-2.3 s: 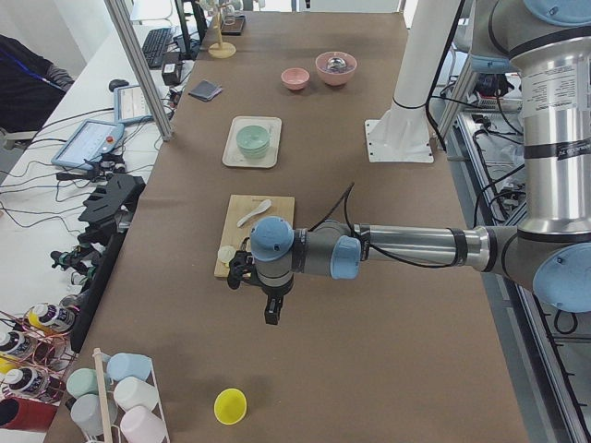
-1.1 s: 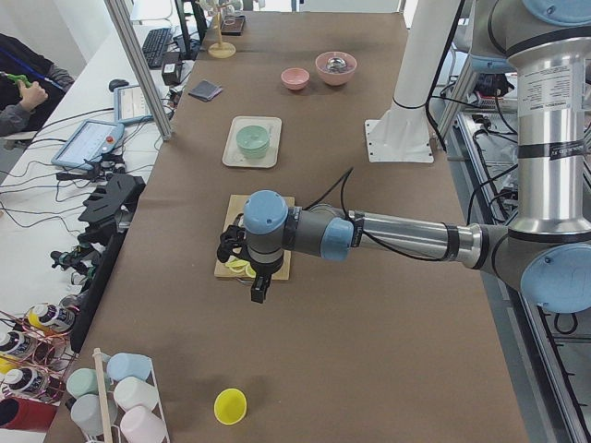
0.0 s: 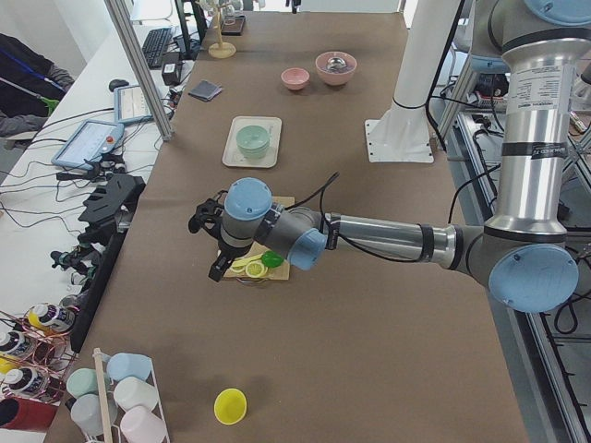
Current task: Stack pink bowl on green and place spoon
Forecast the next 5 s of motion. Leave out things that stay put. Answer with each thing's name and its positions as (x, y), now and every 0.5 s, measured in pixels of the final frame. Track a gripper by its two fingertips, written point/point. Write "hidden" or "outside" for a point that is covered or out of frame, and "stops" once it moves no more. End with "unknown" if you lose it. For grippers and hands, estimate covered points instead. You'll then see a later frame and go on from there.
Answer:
small pink bowl: (295, 78) (295, 78) (295, 78) (295, 78) (295, 78) (295, 78) (284, 78) (273, 78) (256, 92) (248, 111) (246, 126)
robot's right gripper: (296, 14)/(289, 8) (292, 39)/(287, 34) (289, 60)/(286, 52) (291, 71)/(288, 64) (292, 73)/(291, 69) (293, 73)/(292, 72) (288, 71)/(288, 70) (269, 73)/(269, 73) (255, 88)/(255, 88) (248, 105)/(248, 105) (253, 121)/(253, 120)

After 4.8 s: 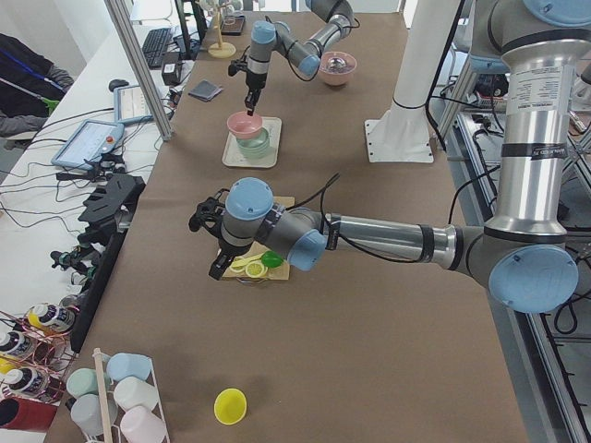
small pink bowl: (245, 125) (248, 130) (251, 135) stops
robot's left gripper: (219, 273)/(238, 246) (219, 273)/(238, 247) (219, 273)/(238, 247) (219, 273)/(238, 247) (219, 273)/(238, 247) (220, 270)/(237, 243) (229, 251)/(239, 224) (231, 229)/(232, 205) (239, 227)/(234, 206) (254, 220)/(246, 202) (256, 215)/(250, 202)
robot's right gripper: (251, 117)/(251, 117) (255, 125)/(255, 124) (256, 126)/(257, 126) (256, 126)/(257, 125) (253, 125)/(254, 123) (247, 118)/(252, 107) (254, 92)/(255, 80) (257, 60)/(255, 50) (273, 38)/(270, 29) (280, 28)/(277, 19) (281, 27)/(278, 18)

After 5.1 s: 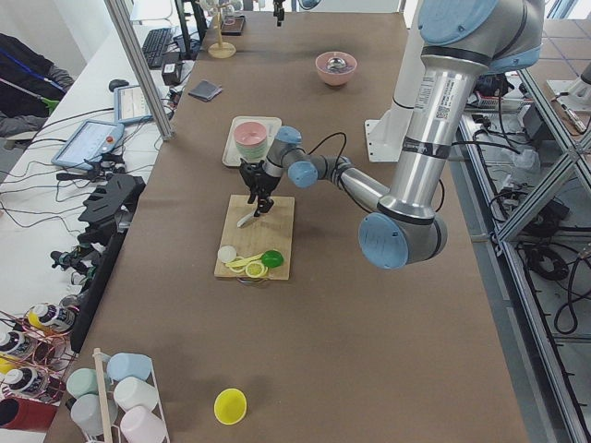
white spoon: (256, 211) (256, 210) (256, 209) (249, 186) (240, 154) (233, 129) (237, 132) (242, 135) stops
robot's left gripper: (256, 216)/(250, 204) (256, 221)/(252, 211) (253, 214)/(253, 213) (247, 182)/(246, 181) (238, 140)/(237, 139) (231, 131)/(230, 130) (238, 132)/(236, 129) (253, 138)/(249, 121) (236, 166)/(244, 150) (206, 226)/(226, 207) (231, 299)/(248, 270)
robot's right gripper: (281, 27)/(278, 17) (281, 27)/(278, 17) (281, 27)/(278, 17) (283, 27)/(280, 18) (288, 26)/(285, 17) (293, 25)/(291, 16) (295, 25)/(293, 16) (297, 24)/(296, 15) (298, 22)/(297, 13) (298, 17)/(298, 9) (298, 10)/(297, 1)

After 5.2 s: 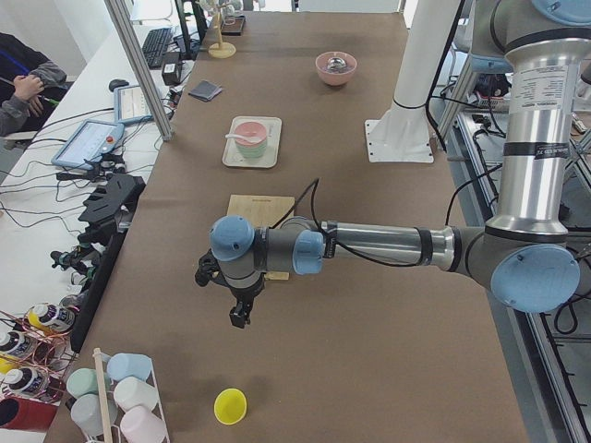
robot's left gripper: (246, 319)/(260, 288) (263, 331)/(275, 299) (272, 329)/(283, 297) stops

